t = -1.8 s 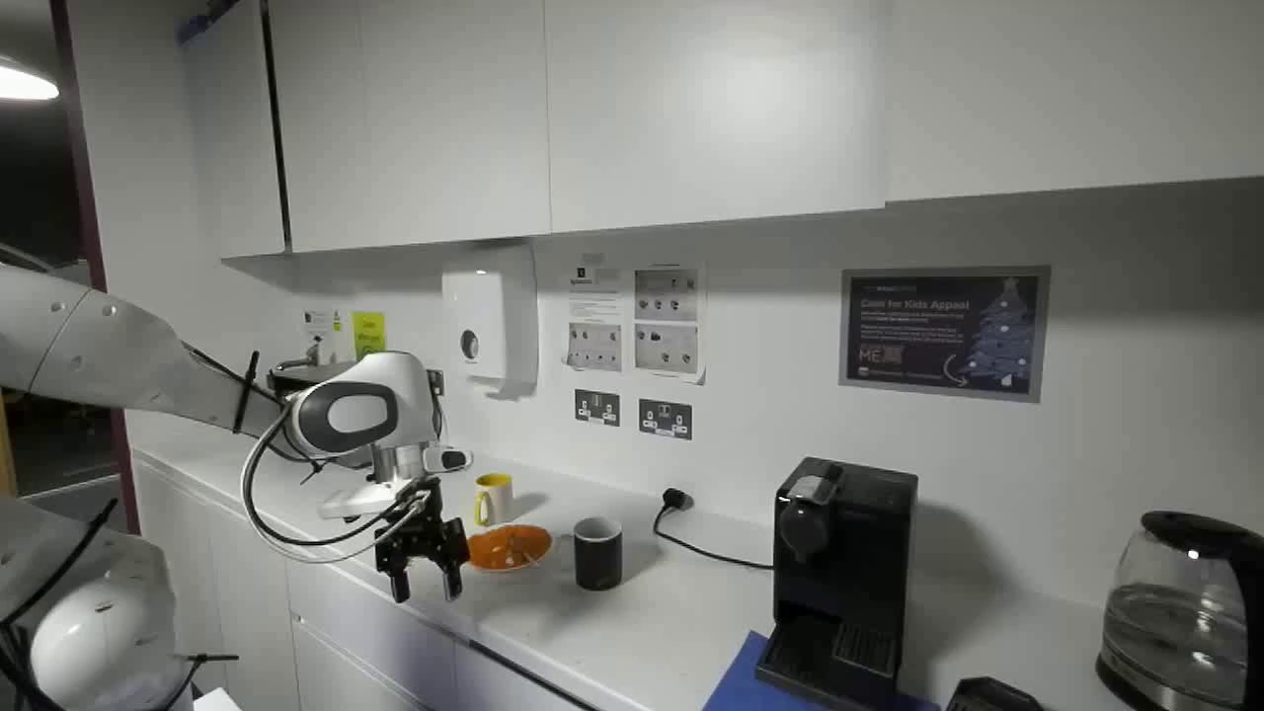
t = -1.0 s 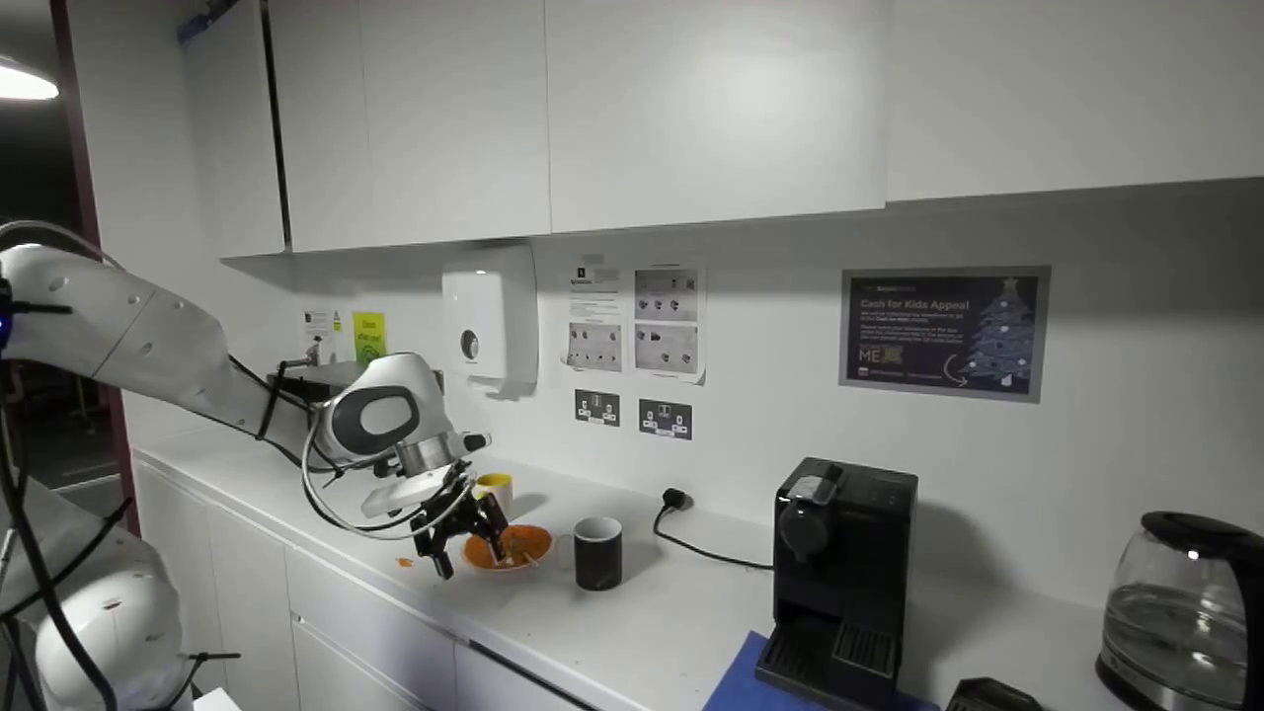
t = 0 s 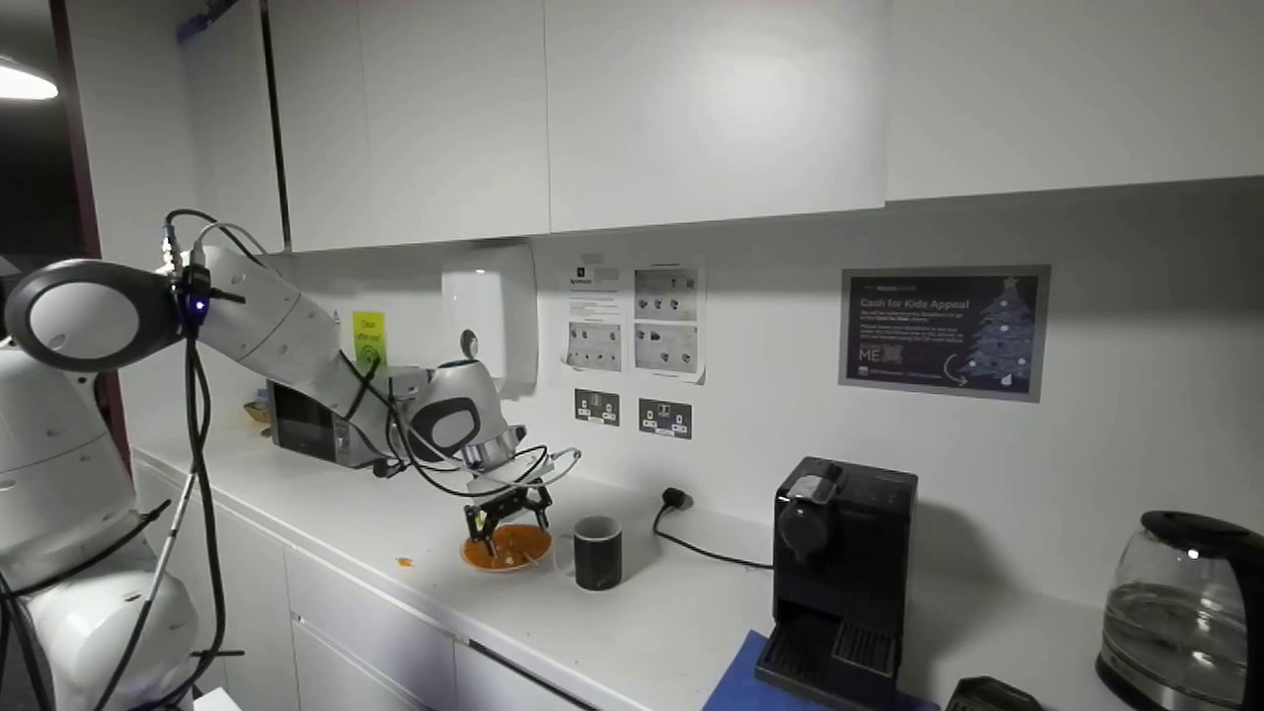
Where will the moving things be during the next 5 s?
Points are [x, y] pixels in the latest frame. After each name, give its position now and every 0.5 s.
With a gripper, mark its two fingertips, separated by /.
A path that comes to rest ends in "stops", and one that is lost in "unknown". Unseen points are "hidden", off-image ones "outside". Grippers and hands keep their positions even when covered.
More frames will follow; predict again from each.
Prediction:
gripper: [542, 531]/[498, 555] [534, 533]/[491, 553] [542, 544]/[500, 563] [544, 545]/[503, 564] [549, 550]/[510, 572] [553, 547]/[515, 571] [550, 548]/[514, 571] [549, 557]/[516, 579] [542, 568]/[528, 578] [545, 571]/[540, 574] [553, 561]/[548, 564]

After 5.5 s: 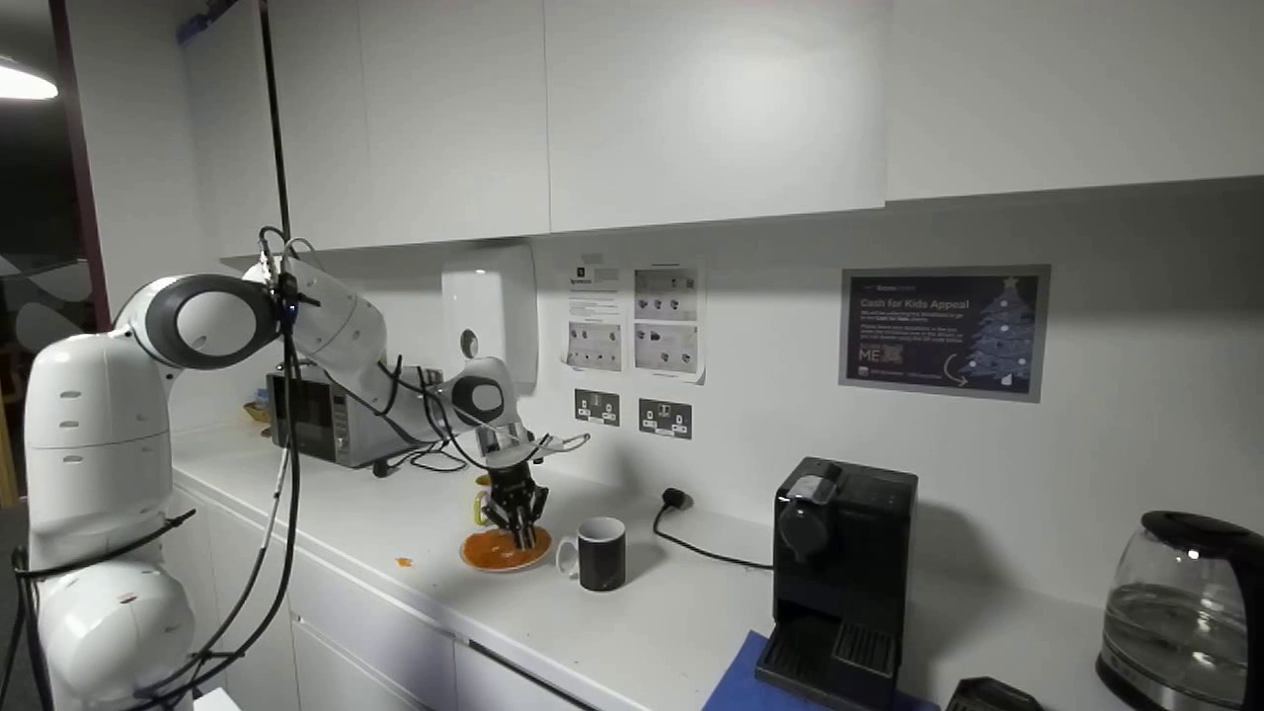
small spoon: [515, 537] [496, 535] [494, 538] [487, 538] [480, 536] [475, 539] [469, 544] [463, 550] stops
gripper: [532, 547]/[526, 550] [500, 546]/[493, 547] [496, 547]/[489, 547] [478, 550]/[471, 549] [468, 545]/[462, 543] [469, 545]/[463, 543] [459, 551]/[453, 548] [450, 556]/[444, 553] [446, 564]/[441, 561] stops

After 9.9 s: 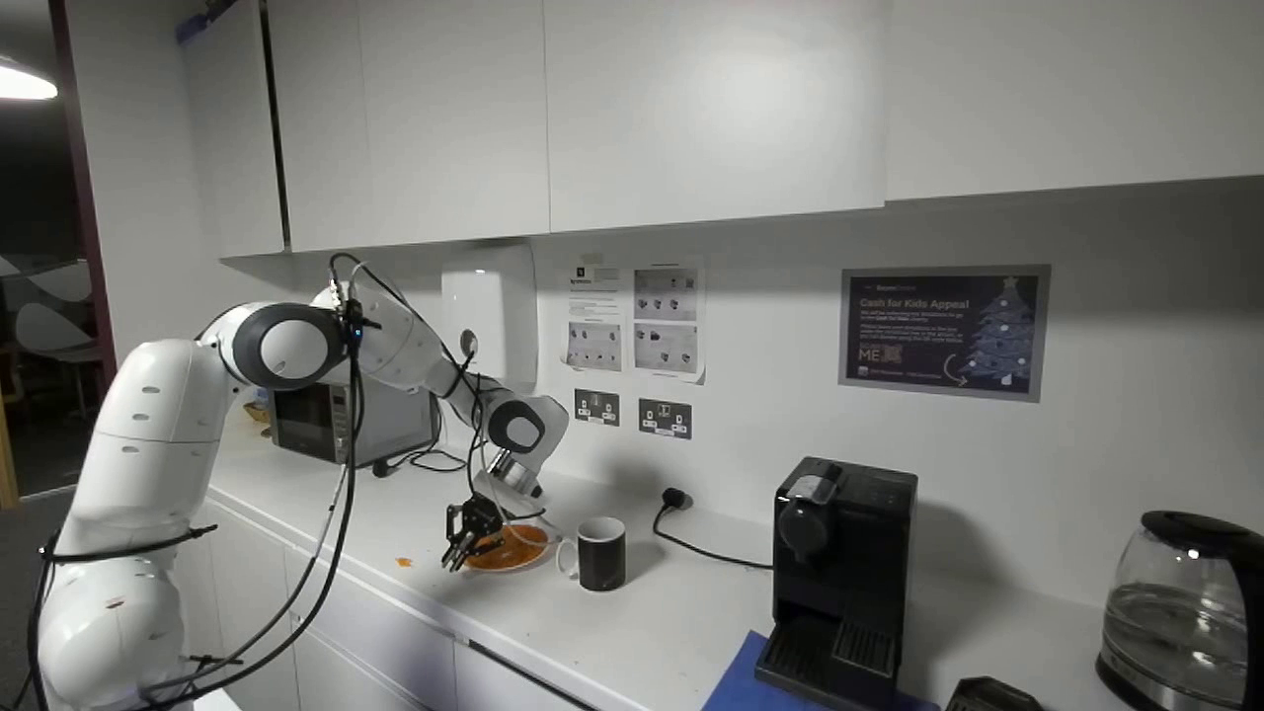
small spoon: [470, 559] [474, 561] [481, 562] [488, 562] [495, 563] [501, 563] [506, 561] [512, 557] [518, 554] [523, 552] [526, 544]
gripper: [450, 572]/[444, 568] [452, 574]/[446, 570] [457, 582]/[451, 579] [468, 584]/[462, 581] [478, 580]/[472, 577] [486, 579]/[480, 577] [495, 578]/[488, 577] [503, 573]/[496, 572] [509, 569]/[502, 568] [515, 566]/[509, 566] [518, 561]/[512, 561]

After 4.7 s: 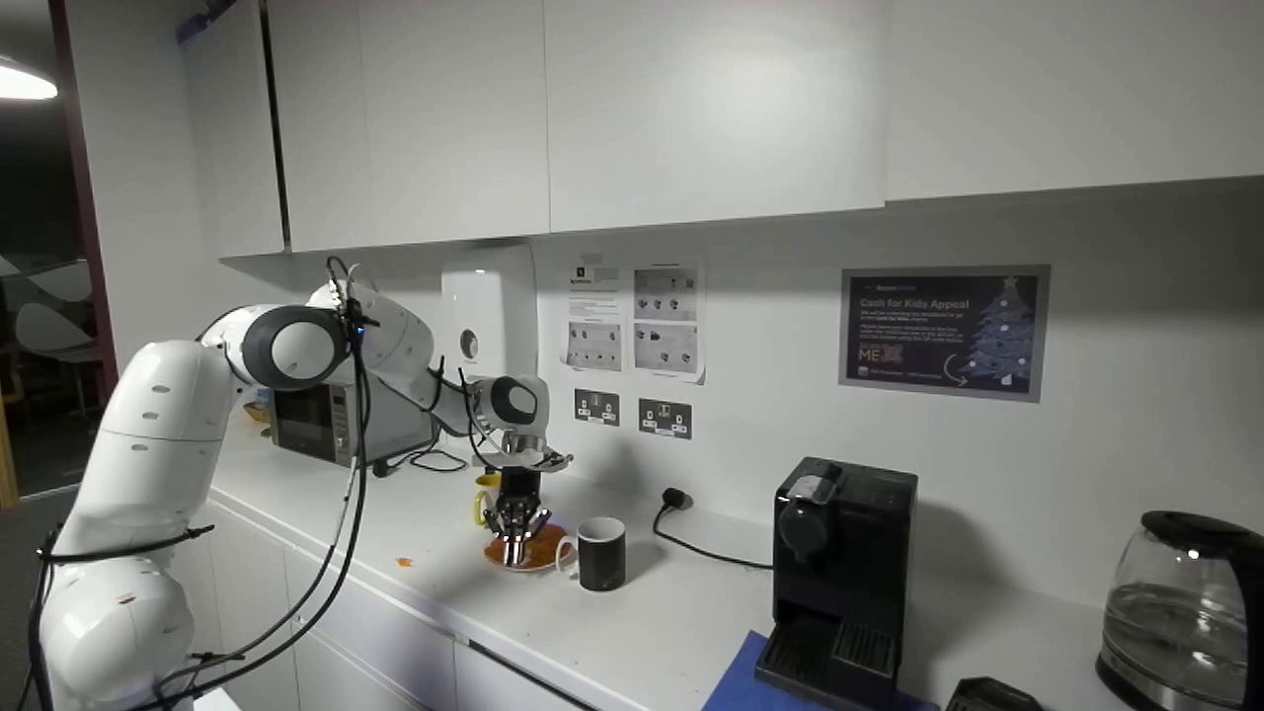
small spoon: [523, 551] [527, 539] [527, 510] [517, 501] [507, 497] [505, 493] [500, 490] [496, 485] [493, 478] [490, 474] [486, 470]
gripper: [516, 566]/[510, 566] [520, 554]/[514, 554] [523, 524]/[517, 525] [513, 509]/[507, 511] [502, 508]/[495, 510] [503, 505]/[497, 507] [501, 501]/[494, 503] [493, 495]/[487, 498] [492, 486]/[486, 488] [491, 479]/[485, 482] [487, 475]/[481, 478]

